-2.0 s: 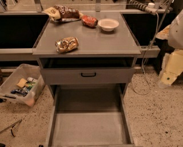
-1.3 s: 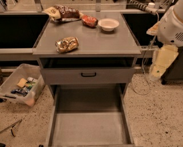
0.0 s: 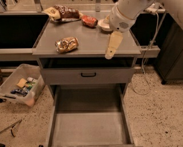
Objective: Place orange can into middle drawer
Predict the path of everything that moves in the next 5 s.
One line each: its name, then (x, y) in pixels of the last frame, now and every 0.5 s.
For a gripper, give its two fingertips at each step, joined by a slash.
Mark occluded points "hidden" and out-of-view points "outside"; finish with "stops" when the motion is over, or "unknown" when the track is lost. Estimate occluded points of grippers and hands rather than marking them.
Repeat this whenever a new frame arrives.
crushed orange can: (67, 45) (67, 45) (67, 45) (67, 45) (67, 45) (67, 45) (67, 45) (67, 44) (67, 43) (66, 43) (68, 37)
robot gripper: (108, 57)/(104, 21) (99, 55)/(93, 21) (89, 52)/(81, 21) (78, 50)/(69, 20) (73, 50)/(63, 20) (70, 51)/(60, 22) (70, 53)/(60, 25) (69, 53)/(60, 30) (65, 50)/(60, 37) (65, 49)/(60, 37) (65, 43)/(62, 29)

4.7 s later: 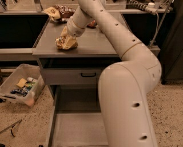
crushed orange can: (66, 43) (69, 34) (67, 42) (64, 55) (62, 61) (66, 66) (73, 78) (78, 89) (79, 94) (82, 99) (91, 113)
robot gripper: (64, 48)/(60, 37) (65, 40)/(63, 25) (63, 49)/(62, 33) (61, 63)/(61, 46) (59, 68)/(59, 52) (62, 73)/(62, 57) (71, 85)/(71, 69) (75, 96)/(77, 81) (75, 101)/(78, 88) (79, 105)/(81, 92) (88, 118)/(91, 106)

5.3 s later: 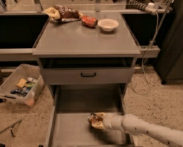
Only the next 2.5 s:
robot gripper: (92, 125)/(96, 114) (92, 126)/(95, 115) (90, 128)/(94, 117) (90, 128)/(93, 117) (90, 127)/(94, 116) (90, 127)/(95, 115)

